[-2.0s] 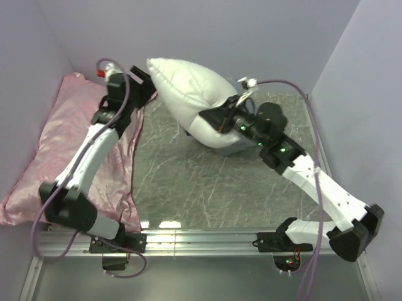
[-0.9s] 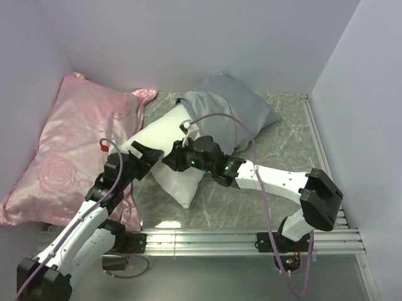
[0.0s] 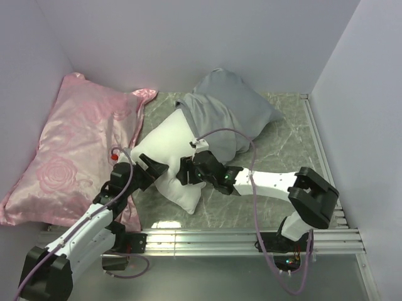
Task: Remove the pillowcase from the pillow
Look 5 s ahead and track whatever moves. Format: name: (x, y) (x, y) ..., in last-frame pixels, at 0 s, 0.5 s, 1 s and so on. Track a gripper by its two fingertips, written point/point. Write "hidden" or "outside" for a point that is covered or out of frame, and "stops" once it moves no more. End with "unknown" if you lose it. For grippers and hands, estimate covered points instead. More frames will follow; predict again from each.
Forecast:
white pillow: (202, 137) (203, 136) (205, 134) (206, 133) (200, 132) (189, 128) (188, 136) (183, 135) (177, 139) (178, 142) (178, 143)
grey pillowcase: (227, 113) (227, 113) (229, 112) (229, 114) (226, 118) (226, 119) (242, 132) (239, 133) (233, 134) stops
robot's left gripper: (156, 177)/(168, 167) (161, 175)/(171, 166) (169, 166)/(169, 165) (169, 165)/(169, 165) (164, 157)/(164, 157) (141, 133)/(142, 133) (133, 131)/(133, 131) (127, 128)/(127, 127) (124, 141)/(124, 140) (125, 144)/(125, 143) (125, 144)/(125, 143)
robot's right gripper: (177, 176)/(189, 173) (170, 176)/(180, 173) (171, 174)/(182, 171) (229, 129)/(243, 133) (239, 141)/(250, 145) (257, 134)/(257, 134) (281, 138)/(281, 138) (278, 133)/(278, 133) (265, 105)/(276, 111) (216, 102)/(228, 103) (222, 103)/(222, 103)

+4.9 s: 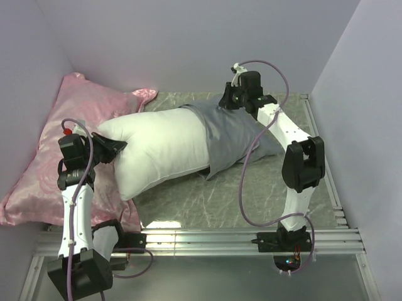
white pillow: (178, 144) (174, 143) (173, 139) (173, 135) (173, 134) (206, 131) (217, 144) (206, 141) (201, 137) (199, 132) (200, 122)
grey pillowcase: (232, 135) (231, 134) (229, 134) (226, 134) (226, 133) (260, 122) (260, 140) (246, 130) (241, 124) (242, 118) (250, 112)
robot's left gripper: (125, 144)/(125, 143) (123, 143)/(123, 143) (119, 135)/(119, 134) (117, 127)/(117, 127) (118, 125)/(119, 125) (150, 126)/(151, 126) (149, 118)/(161, 112) (174, 111)/(192, 117) (190, 148)/(209, 164) (190, 146)/(204, 157) (175, 127)/(175, 127)
robot's right gripper: (220, 104)/(220, 104) (272, 99)/(272, 99) (268, 108)/(274, 112) (251, 149)/(263, 155) (247, 156)/(251, 158) (286, 105)/(286, 105) (274, 96)/(274, 96) (266, 95)/(266, 95) (267, 92)/(267, 92) (271, 89)/(271, 89) (317, 72)/(317, 72)

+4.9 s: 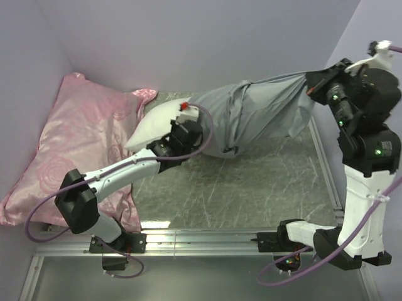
white pillow: (199, 123) (203, 118) (209, 129) (208, 132) (207, 130) (207, 130) (207, 130) (207, 129) (208, 128) (208, 128) (207, 124)
grey pillowcase: (250, 113) (248, 113) (236, 131) (232, 137) (231, 137) (230, 137) (228, 137) (227, 136) (229, 136) (229, 135) (229, 131)
robot's left gripper: (178, 130)/(179, 130) (171, 123)/(171, 123) (171, 132)/(171, 132) (171, 132)/(171, 132) (175, 122)/(175, 122) (175, 121)/(175, 121) (176, 120)/(176, 120) (176, 118)/(176, 118) (178, 115)/(178, 115) stops
robot's right gripper: (310, 73)/(310, 73) (327, 74)/(327, 74) (284, 82)/(284, 82) (248, 114)/(259, 118) (276, 119)/(290, 130) (287, 123)/(297, 137) (258, 145)/(270, 153) (252, 160)/(264, 164) (246, 162)/(260, 164) (243, 161)/(256, 164) (264, 150)/(264, 150)

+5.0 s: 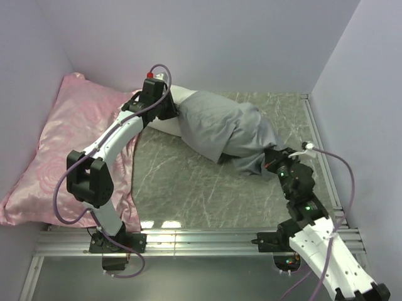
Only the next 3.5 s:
white pillow: (207, 124) (203, 123) (203, 135) (202, 142) (209, 137) (215, 137) (218, 137) (218, 142)
grey pillowcase: (229, 130) (246, 127) (302, 152) (342, 166) (295, 131) (301, 118) (286, 131) (280, 135)
robot's left gripper: (177, 113)/(178, 113) (174, 121)/(174, 120) (171, 123)/(171, 123) (166, 128)/(166, 128) (177, 132)/(177, 132) (179, 137)/(179, 137) (175, 139)/(185, 136) (166, 130)/(181, 127)
robot's right gripper: (267, 148)/(267, 148) (306, 124)/(306, 124) (364, 89)/(364, 89) (369, 57)/(369, 57) (315, 62)/(315, 62) (331, 44)/(331, 44) (273, 135)/(283, 144) (284, 114)/(301, 127)

